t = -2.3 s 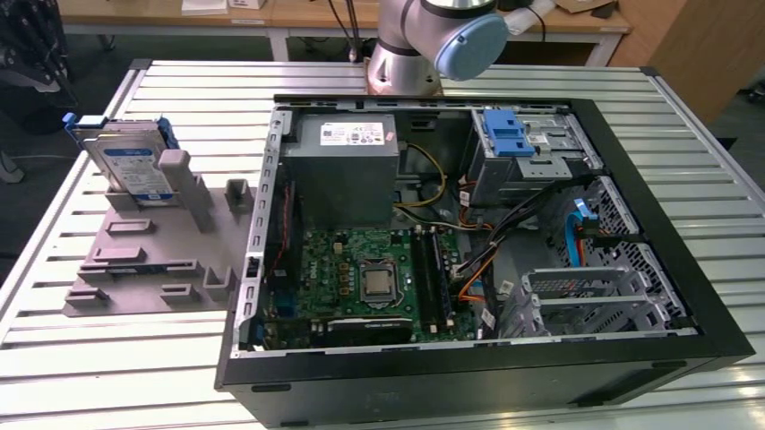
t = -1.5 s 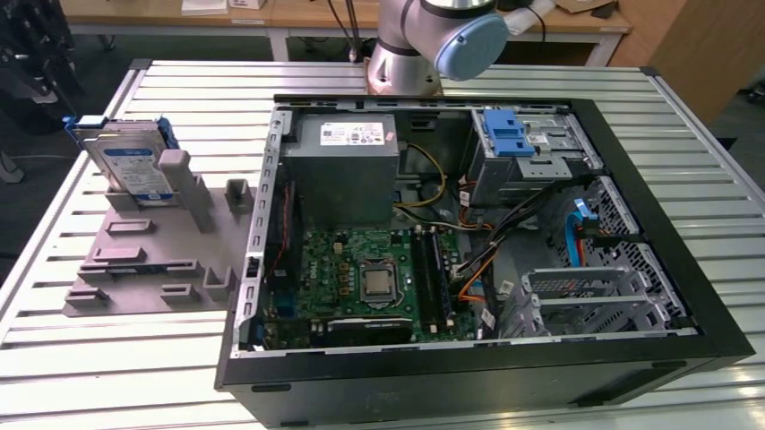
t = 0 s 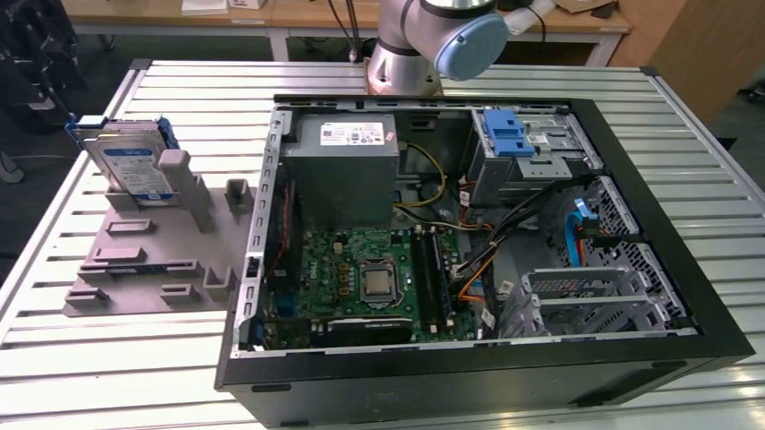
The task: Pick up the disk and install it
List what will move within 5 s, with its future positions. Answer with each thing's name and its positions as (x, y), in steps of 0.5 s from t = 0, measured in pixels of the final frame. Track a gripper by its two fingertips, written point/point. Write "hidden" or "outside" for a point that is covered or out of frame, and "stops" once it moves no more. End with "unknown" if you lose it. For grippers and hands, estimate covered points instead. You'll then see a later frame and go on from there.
black robot gripper: (63, 123)/(80, 90) (64, 124)/(82, 90) (65, 125)/(83, 91) (65, 127)/(85, 92) (66, 128)/(86, 93) (67, 130)/(88, 95) (69, 133)/(91, 98) (74, 136)/(95, 102) (80, 139)/(99, 107) (85, 141)/(103, 111) (88, 143)/(105, 113)

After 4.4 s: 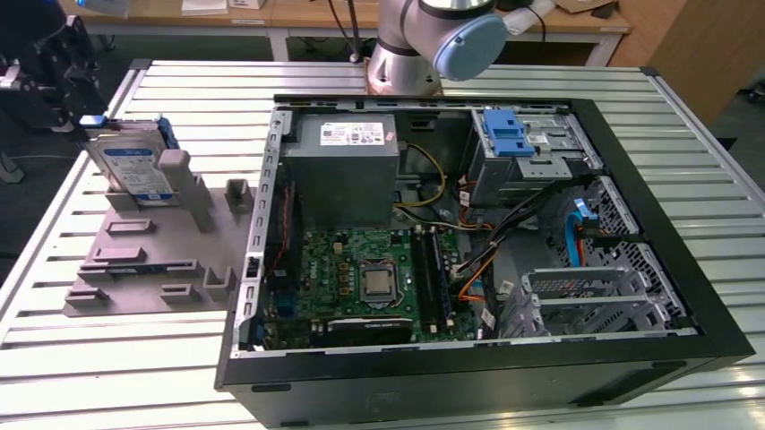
black robot gripper: (85, 141)/(103, 111) (87, 143)/(105, 113) (88, 143)/(105, 113) (88, 143)/(105, 113) (89, 145)/(106, 115) (90, 146)/(107, 116) (92, 147)/(108, 118) (94, 148)/(109, 119) (97, 150)/(111, 121) stops

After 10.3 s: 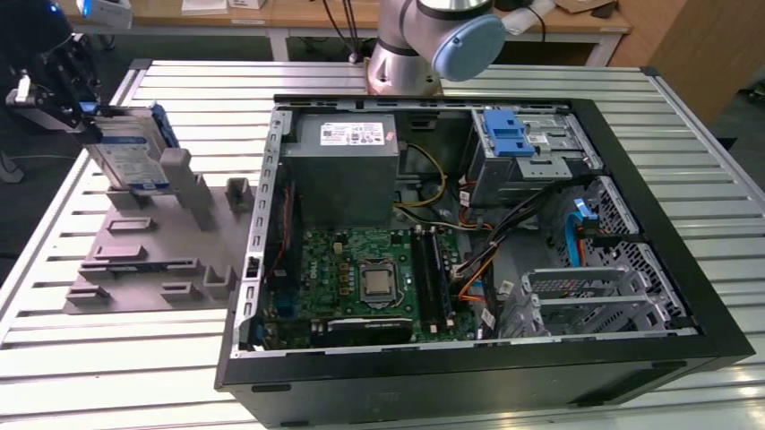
hard disk in blue caddy: (130, 148) (129, 144) (126, 139) (124, 134) (122, 129) (119, 124) (116, 119) (115, 116) (113, 112) stops
black robot gripper: (97, 142)/(103, 125) (94, 136)/(100, 121) (89, 130)/(96, 115) (86, 125)/(93, 109) (82, 119)/(90, 104) (78, 113)/(85, 98) (74, 108)/(81, 93) (72, 104)/(79, 88) (69, 100)/(77, 84) stops

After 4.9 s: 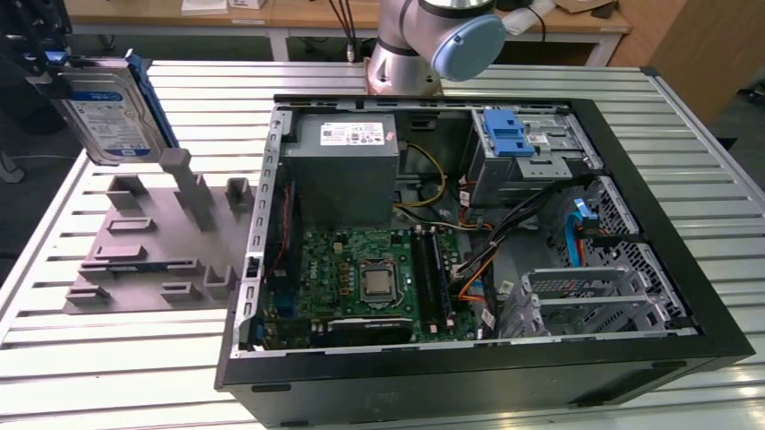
hard disk in blue caddy: (111, 109) (108, 105) (106, 100) (102, 95) (102, 94) (102, 93) (102, 93) (96, 85) (89, 73) (82, 60) (75, 48)
black robot gripper: (67, 96)/(74, 80) (63, 91)/(70, 76) (59, 86)/(66, 70) (55, 80)/(62, 64) (54, 78)/(61, 63) (54, 78)/(61, 62) (54, 78)/(61, 62) (46, 67)/(54, 52) (37, 54)/(45, 39) outside outside

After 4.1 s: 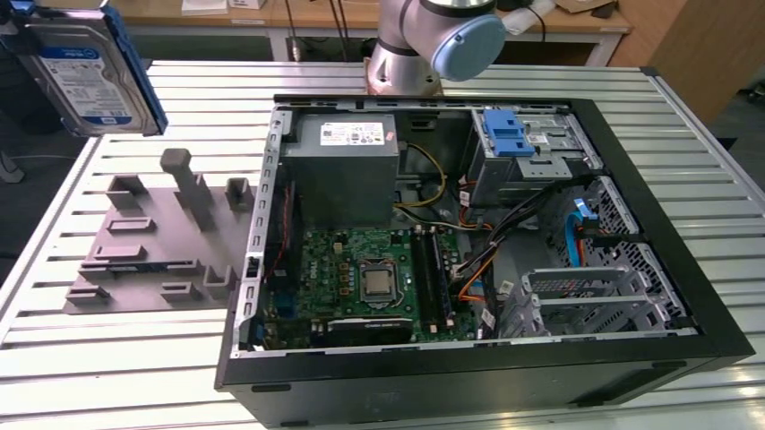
hard disk in blue caddy: (87, 70) (80, 58) (74, 45) (67, 33) (60, 20) (60, 20) (60, 20) (61, 20) (63, 20) (67, 20) (75, 20)

